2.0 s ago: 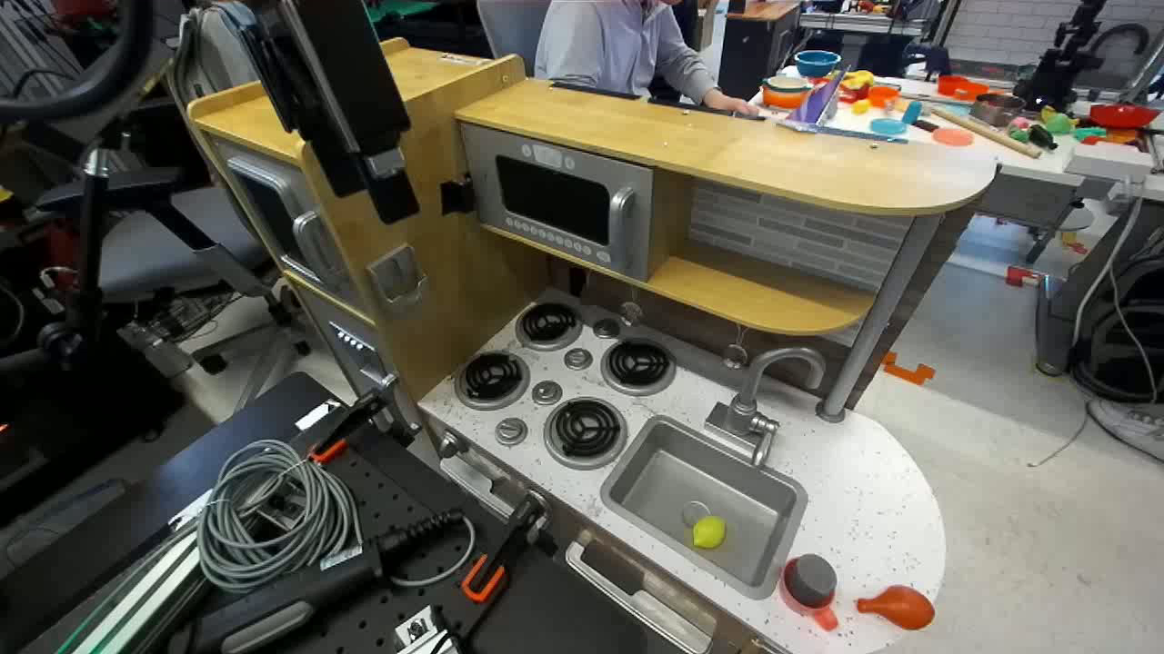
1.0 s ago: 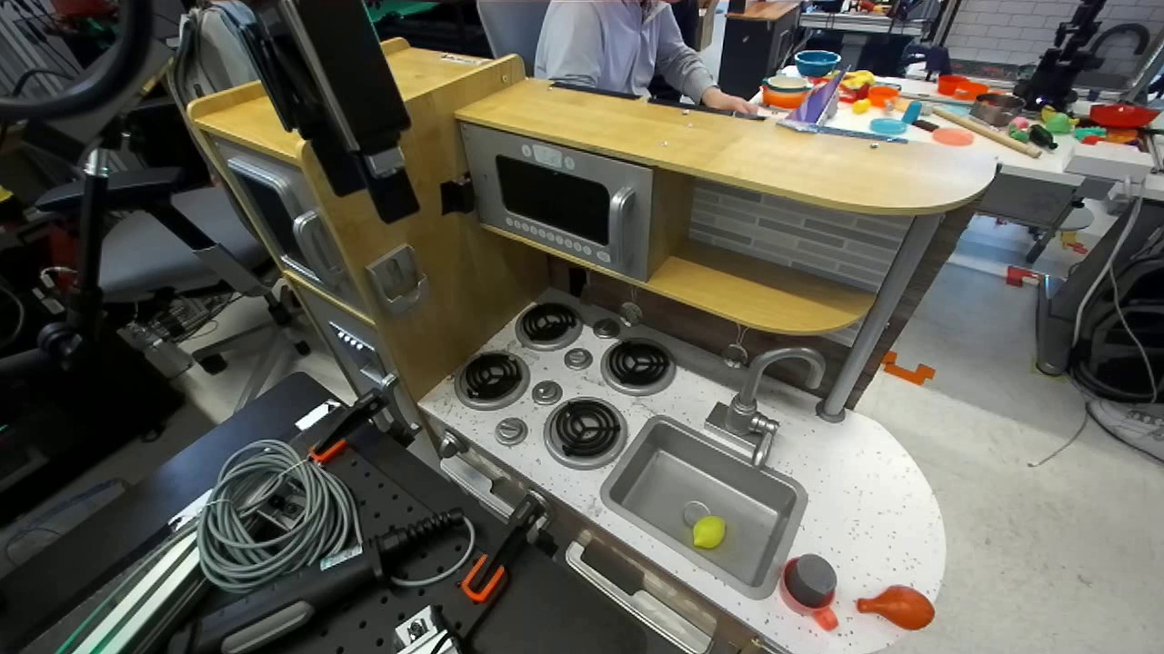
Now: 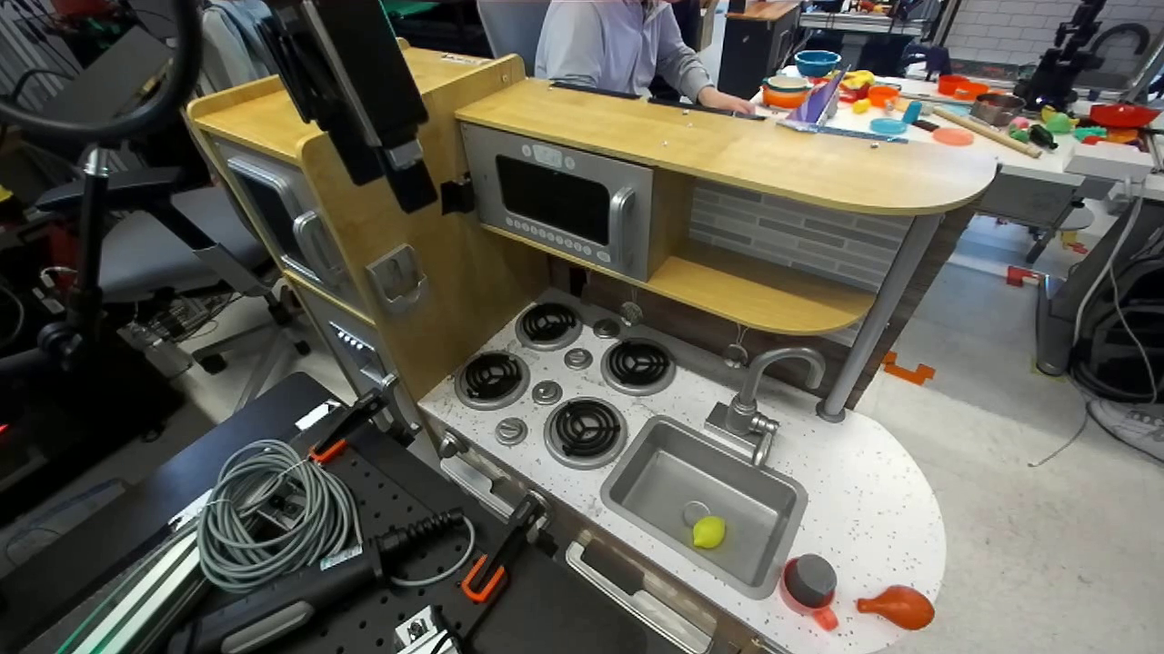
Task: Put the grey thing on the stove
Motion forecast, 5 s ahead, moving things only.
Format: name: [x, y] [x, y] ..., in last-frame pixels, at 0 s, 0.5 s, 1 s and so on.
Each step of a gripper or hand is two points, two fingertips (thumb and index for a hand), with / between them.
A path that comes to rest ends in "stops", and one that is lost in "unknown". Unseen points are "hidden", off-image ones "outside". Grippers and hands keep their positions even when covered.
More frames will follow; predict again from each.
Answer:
gripper: [423, 203]/[375, 182] [670, 335]/[575, 275] [787, 437]/[679, 371] [854, 530]/[745, 460] [908, 575]/[800, 504] [915, 602]/[815, 532] [901, 642]/[809, 573] [875, 639]/[791, 578] [864, 634]/[783, 583] [873, 596]/[791, 557] [874, 585]/[792, 548]

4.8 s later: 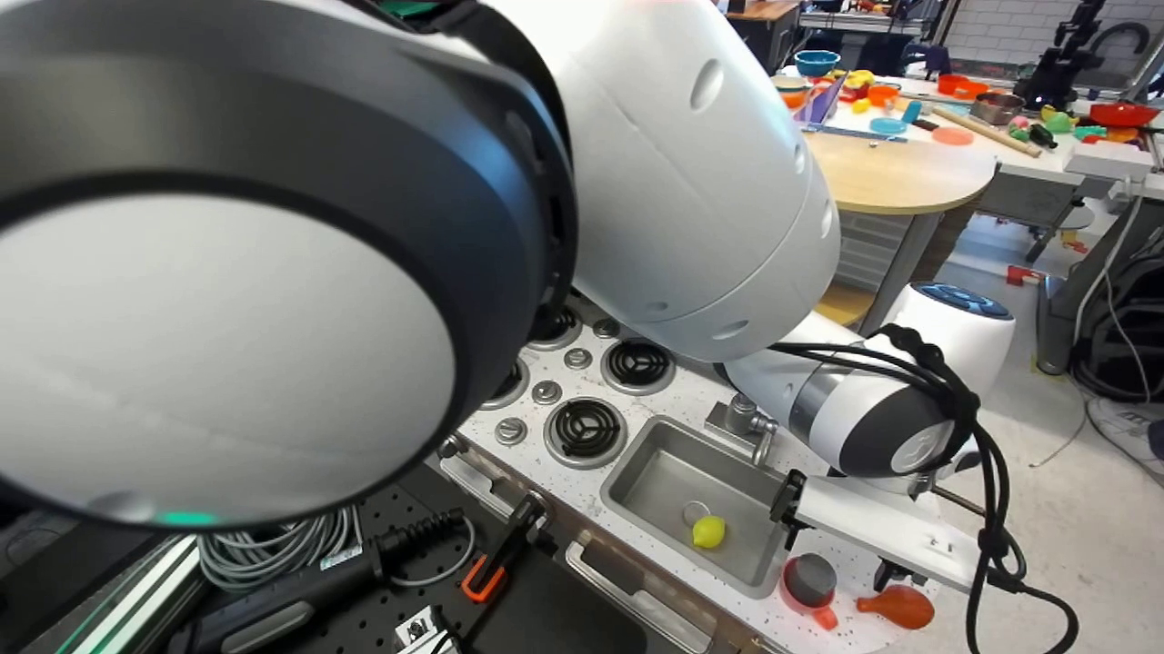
grey cup: [809, 580] [809, 580] [807, 579] [802, 577] [803, 576] [794, 563] [740, 527] [687, 491] [647, 461] [612, 435] [599, 425]
human hand on the right: outside outside outside outside outside outside outside outside outside [814, 24]/[822, 31] [834, 39]/[842, 48]
gripper: [876, 584]/[794, 548] [870, 582]/[789, 547] [855, 589]/[776, 552] [832, 593]/[774, 565] [818, 590]/[782, 572] [820, 578]/[782, 560] [765, 536]/[728, 521] [700, 494]/[668, 483] [659, 461]/[631, 454] [622, 439]/[595, 433] [612, 428]/[585, 423]

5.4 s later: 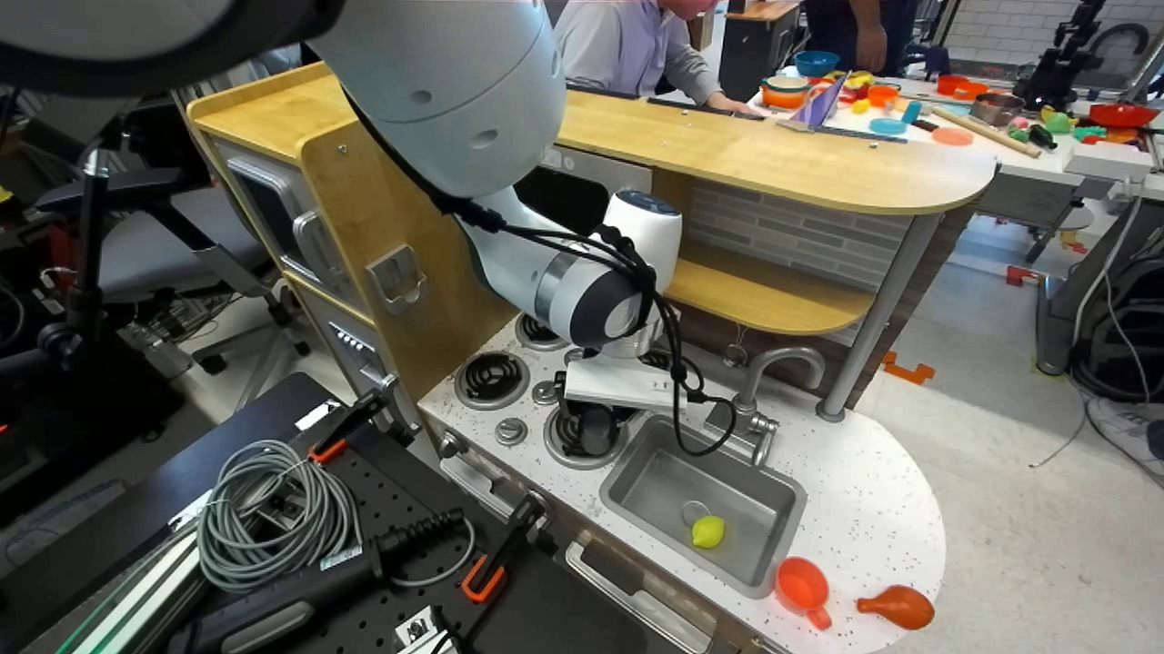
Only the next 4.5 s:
human hand on the right: [858, 62]/[869, 71] [874, 63]/[885, 73] [877, 64]/[889, 72] [880, 64]/[893, 71] [877, 60]/[889, 69] [873, 56]/[886, 66] [868, 55]/[880, 66] stops
gripper: [610, 434]/[583, 431] [607, 438]/[580, 440] [615, 436]/[589, 440] [612, 431]/[586, 436] [607, 435]/[580, 437] [601, 437]/[574, 438] [600, 437]/[571, 436] [606, 441]/[550, 439] stops

